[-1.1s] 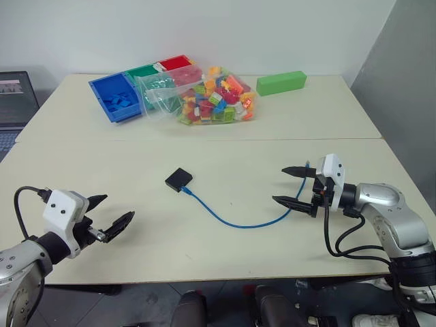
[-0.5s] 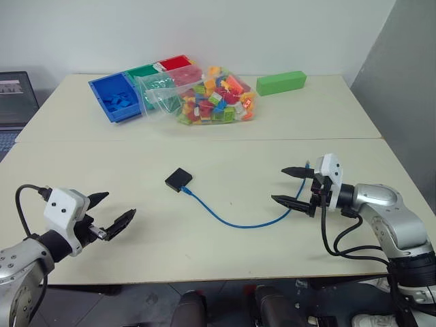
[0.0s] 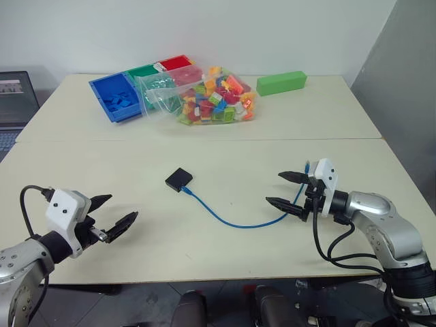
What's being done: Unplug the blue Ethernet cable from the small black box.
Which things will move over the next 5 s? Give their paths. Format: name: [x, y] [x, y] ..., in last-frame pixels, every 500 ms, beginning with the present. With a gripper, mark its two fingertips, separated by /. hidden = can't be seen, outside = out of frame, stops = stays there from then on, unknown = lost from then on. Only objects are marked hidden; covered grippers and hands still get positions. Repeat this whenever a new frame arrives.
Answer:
small black box: [178, 179] [178, 179] [178, 179] [178, 179] [178, 180] [176, 182] [174, 178] [172, 174] [172, 172] [178, 177] [187, 185]
blue Ethernet cable: [251, 206] [251, 206] [251, 206] [251, 206] [251, 206] [251, 207] [256, 201] [260, 194] [264, 190] [266, 192] [270, 194]
left gripper: [112, 196]/[138, 212] [115, 196]/[140, 214] [117, 197]/[140, 216] [119, 199]/[140, 219] [124, 201]/[143, 223] [126, 200]/[146, 223] [145, 190]/[159, 207] [165, 180]/[173, 190] [177, 175]/[181, 180] [180, 178]/[184, 184] [189, 184]/[192, 194]
right gripper: [278, 174]/[266, 198] [264, 178]/[251, 202] [247, 181]/[234, 207] [227, 183]/[213, 206] [208, 187]/[199, 201] [195, 191]/[191, 195] [197, 183]/[196, 188] [200, 175]/[200, 181] [202, 171]/[203, 178] [208, 173]/[207, 185] [210, 176]/[207, 198]

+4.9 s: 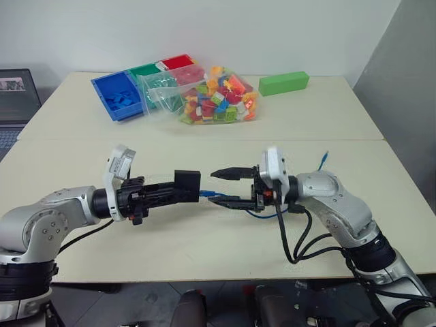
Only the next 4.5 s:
small black box: [187, 186] [189, 181] [190, 179] [189, 180] [181, 181] [176, 173] [173, 163] [153, 165] [132, 168] [124, 169]
blue Ethernet cable: [269, 195] [271, 193] [272, 191] [274, 191] [281, 193] [295, 170] [300, 170] stops
left gripper: [189, 185]/[191, 196] [191, 180]/[193, 189] [191, 179]/[193, 188] [189, 178]/[192, 188] [183, 180]/[185, 190] [178, 172]/[182, 181] [174, 162]/[180, 170] [149, 164]/[164, 170] [124, 166]/[148, 169] [109, 170]/[140, 172]
right gripper: [211, 175]/[208, 199] [206, 181]/[203, 195] [206, 182]/[204, 191] [210, 183]/[209, 188] [230, 182]/[228, 187] [268, 151]/[266, 154] [270, 144]/[256, 157] [249, 155]/[238, 172] [228, 165]/[220, 187] [220, 170]/[213, 193]

